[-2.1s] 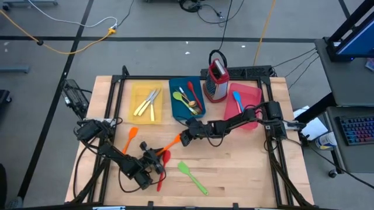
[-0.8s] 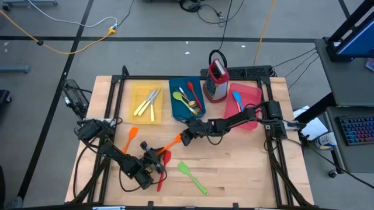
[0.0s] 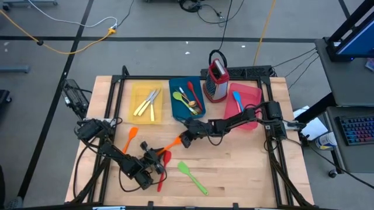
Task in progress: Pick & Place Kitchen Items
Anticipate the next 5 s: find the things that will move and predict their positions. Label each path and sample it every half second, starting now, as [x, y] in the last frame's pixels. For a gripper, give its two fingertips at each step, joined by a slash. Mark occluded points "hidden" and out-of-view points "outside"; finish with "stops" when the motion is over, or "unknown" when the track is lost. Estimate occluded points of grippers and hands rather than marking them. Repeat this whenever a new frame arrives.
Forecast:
orange silicone spoon: [169, 146] [169, 146] [168, 145] [168, 145] [173, 140] [186, 130] [211, 121] [236, 107] [245, 99] [243, 101] [239, 103]
robot's left gripper: [164, 146]/[165, 149] [164, 144]/[166, 146] [165, 144]/[166, 146] [166, 139]/[170, 145] stops
robot's right gripper: [178, 140]/[179, 138] [176, 143]/[176, 143] [176, 142]/[176, 142] [176, 142]/[176, 142] [178, 141]/[178, 141] [198, 131]/[198, 131] [229, 120]/[229, 120] [256, 112]/[256, 112] [255, 102]/[255, 102] [249, 106]/[250, 106] [239, 108]/[241, 107]

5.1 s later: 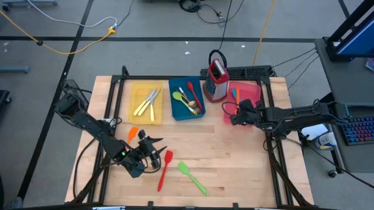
orange silicone spatula: [128, 143] [128, 143] [128, 143] [128, 143] [128, 143] [128, 143] [128, 143] [131, 145] [143, 148] [149, 151] [152, 152]
robot's left gripper: [164, 139]/[167, 146] [165, 147]/[168, 154] [165, 154]/[167, 161] [155, 144]/[158, 150] [122, 147]/[128, 152] [119, 147]/[125, 151] [121, 150]/[127, 155] [127, 154]/[128, 154] [137, 154]/[138, 155] [146, 155]/[146, 155] [146, 155]/[147, 157]
robot's right gripper: [237, 108]/[239, 106] [225, 109]/[228, 107] [212, 113]/[214, 108] [207, 115]/[208, 110] [204, 118]/[205, 114] [203, 118]/[204, 114] [202, 117]/[204, 114] [202, 117]/[204, 113] [202, 117]/[204, 113] [202, 117]/[203, 113] [191, 132]/[190, 127]

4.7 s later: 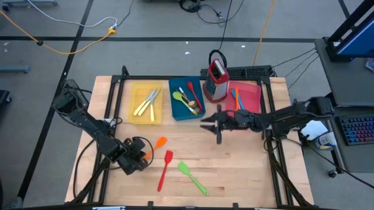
orange silicone spatula: [151, 152] [153, 152] [154, 152] [156, 153] [159, 154] [162, 154] [166, 152] [169, 149] [171, 144] stops
robot's left gripper: [146, 154]/[146, 155] [147, 155]/[149, 158] [148, 156]/[150, 159] [149, 158]/[150, 160] [152, 159]/[154, 161] [155, 157]/[156, 160] [157, 154]/[158, 157] [160, 149]/[161, 152] [161, 147]/[163, 149] [161, 147]/[163, 150] [161, 146]/[165, 152]
robot's right gripper: [200, 124]/[200, 120] [187, 134]/[187, 129] [186, 133]/[186, 129] [184, 136]/[183, 131] [172, 147]/[171, 142] [175, 146]/[174, 142] [177, 147]/[177, 143] [179, 147]/[179, 143] stops

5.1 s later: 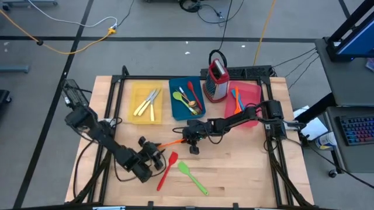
orange silicone spatula: [172, 143] [182, 127] [222, 109] [243, 107] [251, 108] [249, 108] [247, 109] stops
robot's left gripper: [162, 145]/[166, 150] [164, 140]/[167, 144] [164, 142]/[167, 146] [165, 141]/[168, 145] [166, 139]/[168, 143] [166, 144]/[168, 149] [169, 154]/[170, 159] [168, 171]/[169, 176] [163, 177]/[164, 180] [161, 177]/[163, 184] [165, 175]/[167, 182]
robot's right gripper: [180, 142]/[180, 141] [195, 130]/[195, 130] [233, 114]/[233, 114] [254, 113]/[254, 113] [253, 112]/[254, 111] [242, 109]/[246, 108] [214, 112]/[216, 109] [205, 130]/[206, 126] [200, 128]/[201, 123] stops

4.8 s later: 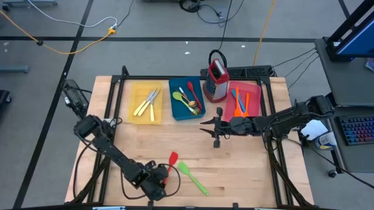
red silicone spatula: [169, 169] [170, 168] [168, 162] [166, 156] [165, 152] stops
robot's left gripper: [165, 178]/[167, 185] [164, 170]/[166, 176] [159, 162]/[160, 166] [161, 152]/[162, 155] [161, 150]/[162, 153] [162, 152]/[162, 152] [163, 152]/[163, 152] [163, 152]/[163, 153] [154, 154]/[155, 157] stops
robot's right gripper: [200, 128]/[200, 123] [200, 128]/[200, 124] [200, 128]/[201, 124] [200, 129]/[200, 125] [191, 143]/[191, 138] [181, 149]/[180, 142] [176, 149]/[175, 141] [178, 146]/[177, 140] [178, 145]/[178, 143] [177, 144]/[177, 144] [176, 147]/[175, 142]

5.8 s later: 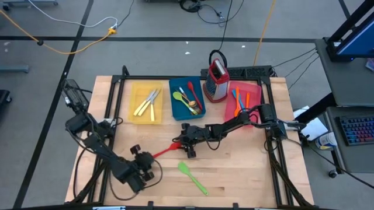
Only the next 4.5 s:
red silicone spatula: [167, 151] [165, 151] [166, 151] [167, 152] [168, 150] [170, 148] [171, 147] [174, 145] [186, 132] [200, 116]
robot's left gripper: [148, 157]/[150, 161] [150, 157]/[152, 160] [151, 155]/[153, 159] [153, 157]/[154, 159] [155, 157]/[155, 159] [156, 152]/[157, 154] [157, 150]/[158, 151] [156, 147]/[158, 153] stops
robot's right gripper: [176, 147]/[175, 140] [176, 147]/[175, 140] [176, 147]/[175, 140] [175, 147]/[174, 140] [176, 145]/[176, 139] [179, 150]/[178, 144] [178, 146]/[178, 144] [179, 146]/[179, 145] [196, 136]/[196, 136] [225, 114]/[225, 113]

